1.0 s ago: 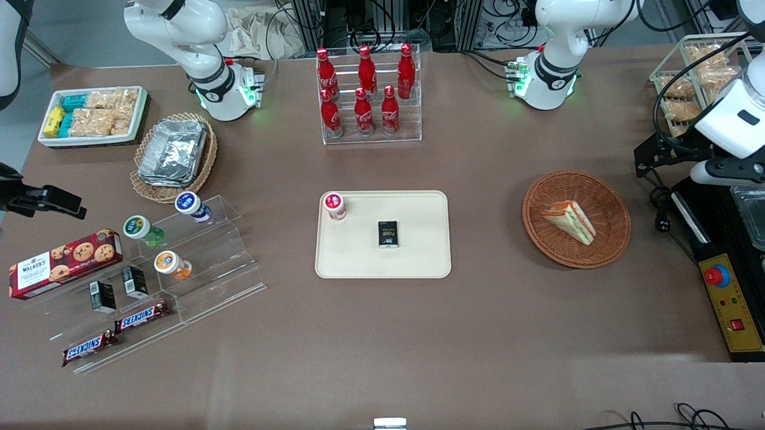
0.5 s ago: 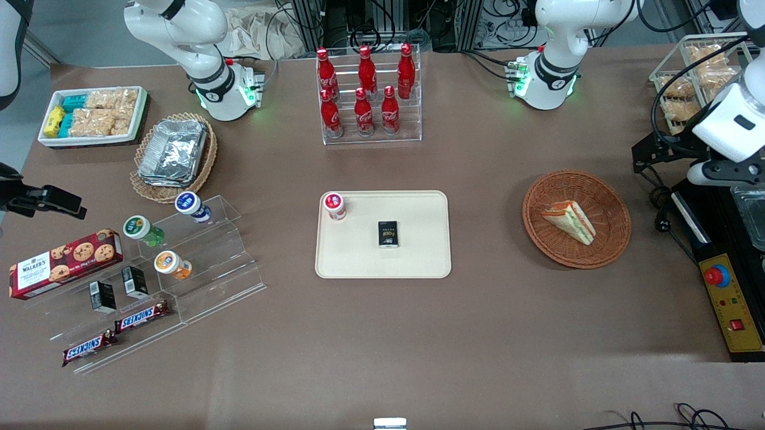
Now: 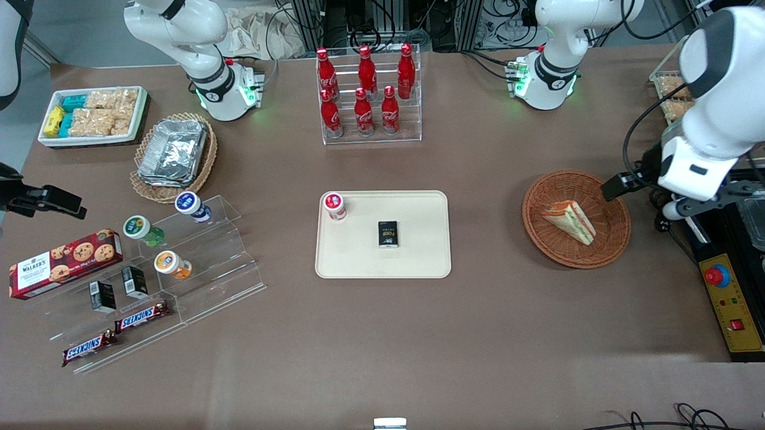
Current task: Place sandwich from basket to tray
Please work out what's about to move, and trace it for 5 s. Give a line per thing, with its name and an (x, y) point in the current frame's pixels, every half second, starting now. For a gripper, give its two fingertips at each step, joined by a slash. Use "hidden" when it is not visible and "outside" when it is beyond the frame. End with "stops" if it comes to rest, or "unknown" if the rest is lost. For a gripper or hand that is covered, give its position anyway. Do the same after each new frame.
wrapped triangular sandwich: (571, 221) (571, 221) (571, 221) (571, 221) (571, 221) (580, 217) (590, 212) (600, 208) (571, 200) (522, 204) (460, 228)
gripper: (607, 198)/(647, 184) (587, 214)/(613, 192) (575, 223)/(596, 200) (570, 226)/(588, 203) (567, 227)/(586, 204) (562, 226)/(580, 204) (567, 225)/(574, 215) (590, 212)/(595, 207) (586, 186)/(594, 182) (502, 185)/(511, 184) (445, 213)/(452, 213)

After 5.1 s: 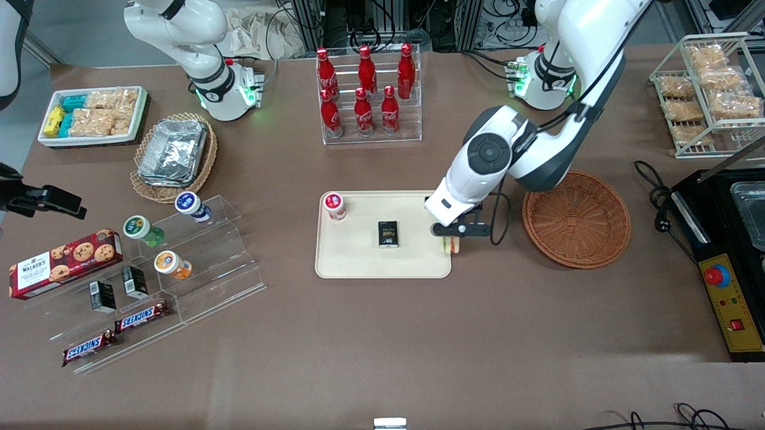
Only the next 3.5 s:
wrapped triangular sandwich: (451, 232) (434, 235) stops
gripper: (441, 215)/(449, 215) (430, 222)/(437, 223) (427, 228)/(441, 228) (420, 238)/(454, 234) (466, 233)/(504, 221) (582, 211)/(625, 201) (673, 190)/(721, 191) (671, 189)/(719, 192)

